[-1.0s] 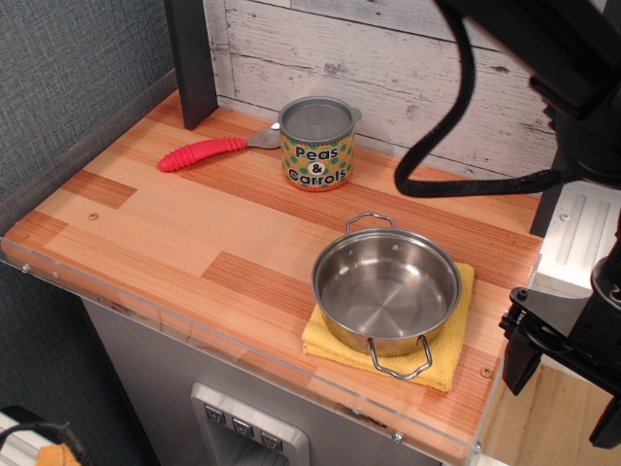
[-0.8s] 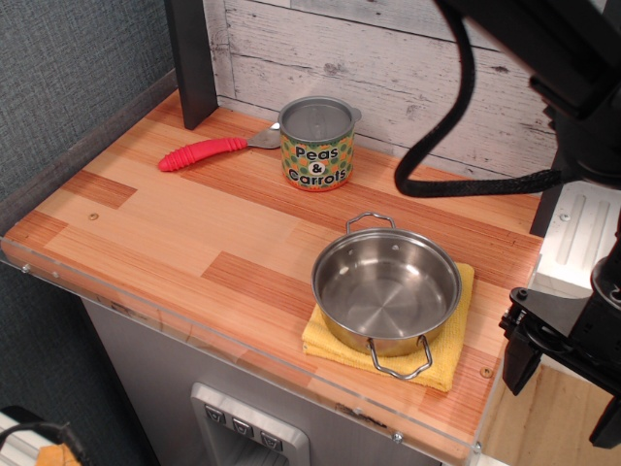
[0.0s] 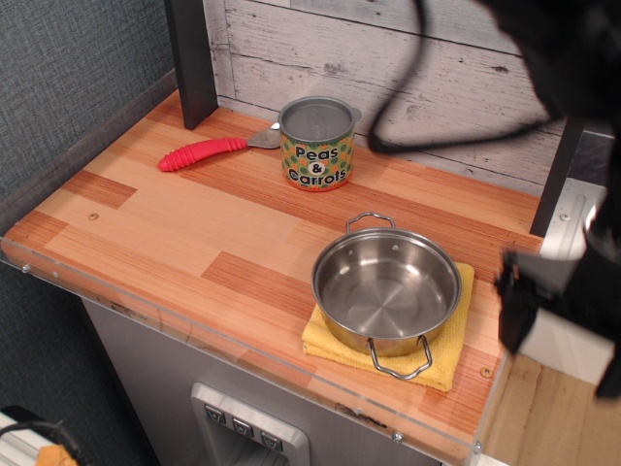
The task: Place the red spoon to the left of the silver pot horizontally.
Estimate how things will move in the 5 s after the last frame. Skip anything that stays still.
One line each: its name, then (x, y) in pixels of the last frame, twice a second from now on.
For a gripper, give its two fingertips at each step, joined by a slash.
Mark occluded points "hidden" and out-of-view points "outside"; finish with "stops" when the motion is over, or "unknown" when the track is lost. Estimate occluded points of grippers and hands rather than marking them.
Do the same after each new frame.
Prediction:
red-handled spoon: (224, 148) (224, 148) (224, 148) (224, 148) (224, 148) (224, 148) (224, 148) (222, 147) (220, 147) (207, 156) (198, 185)
black robot gripper: (509, 351)/(604, 399) (384, 272)/(475, 301) (261, 213)/(338, 234) (198, 165)/(258, 191) (180, 132)/(221, 163) (192, 126)/(228, 152) (202, 127)/(230, 155) (207, 135)/(228, 157) (213, 143)/(227, 158) (198, 153)/(216, 169) (182, 183)/(210, 197)

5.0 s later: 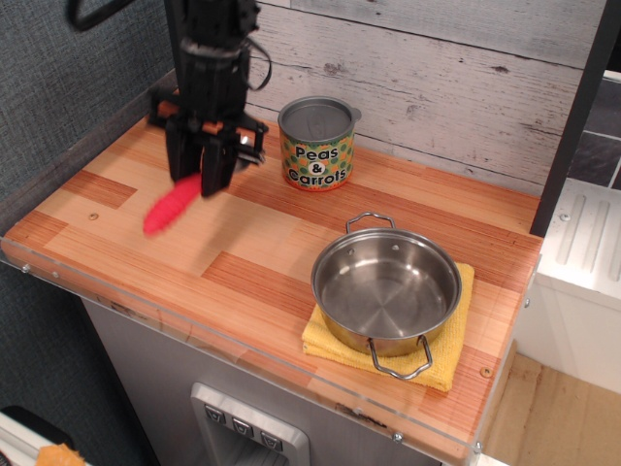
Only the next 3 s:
red-handled spoon: (198, 185) (193, 220) (188, 254) (191, 273) (190, 287) (190, 293) (190, 296)
black robot gripper: (182, 183)/(210, 197) (179, 226)/(205, 225) (175, 269)/(201, 252) (181, 288)/(203, 268) (180, 304)/(203, 281) (169, 306)/(209, 272) (162, 307)/(213, 267)

